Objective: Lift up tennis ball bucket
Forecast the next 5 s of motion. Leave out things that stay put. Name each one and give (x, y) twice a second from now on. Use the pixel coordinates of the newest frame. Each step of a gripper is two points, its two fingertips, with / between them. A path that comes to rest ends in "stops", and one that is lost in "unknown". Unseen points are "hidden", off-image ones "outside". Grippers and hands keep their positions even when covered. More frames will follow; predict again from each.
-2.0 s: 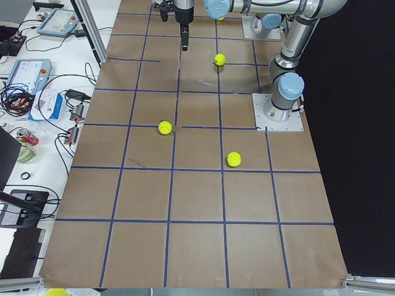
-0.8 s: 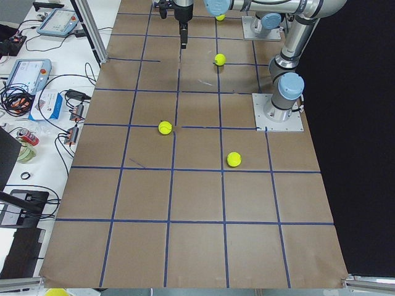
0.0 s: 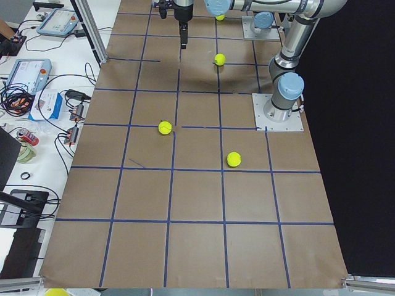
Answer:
clear tennis ball can: hidden hidden hidden hidden hidden hidden (154, 9) (154, 24) (155, 41) (156, 49) (156, 49)
robot's left gripper: (183, 49)/(182, 36) (183, 49)/(182, 37) (183, 49)/(182, 37) (183, 49)/(182, 37) (183, 49)/(182, 36) (183, 49)/(182, 36) (183, 49)/(182, 36) (183, 49)/(182, 36) (183, 49)/(182, 36) (180, 49)/(180, 36) (162, 53)/(162, 37)
robot's right gripper: outside outside outside (154, 2)/outside (156, 1)/outside outside (152, 6)/(147, 3) (163, 30)/(156, 28) (169, 35)/(160, 33) (167, 15)/(154, 11) outside

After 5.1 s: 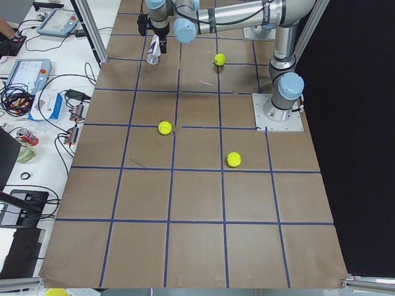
clear tennis ball can: (156, 49) (156, 49) (156, 49) (156, 49) (156, 49) (156, 48) (156, 46) (156, 40) (157, 35) (155, 38) (156, 48)
robot's left gripper: (160, 54)/(159, 37) (152, 61)/(152, 45) (152, 61)/(151, 45) (156, 60)/(155, 45) (151, 57)/(150, 42) (151, 59)/(151, 45) (156, 50)/(156, 46) (154, 36)/(154, 35) (153, 28)/(153, 27) (154, 28)/(154, 27) (158, 38)/(159, 37)

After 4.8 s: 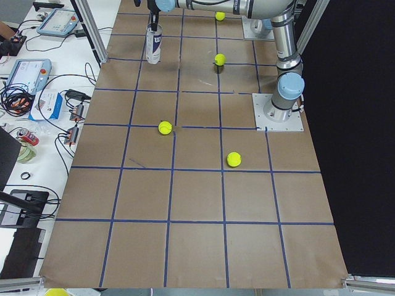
clear tennis ball can: (154, 44) (159, 53) (158, 55) (157, 56) (156, 57) (154, 58) (153, 60) stops
robot's left gripper: (155, 33)/(155, 32) (160, 42)/(161, 41) (158, 43)/(158, 43) (157, 44)/(158, 43) (157, 45)/(159, 42) (154, 40)/(159, 33) (160, 40)/(163, 29) (173, 46)/(175, 35) (185, 45)/(186, 33) stops

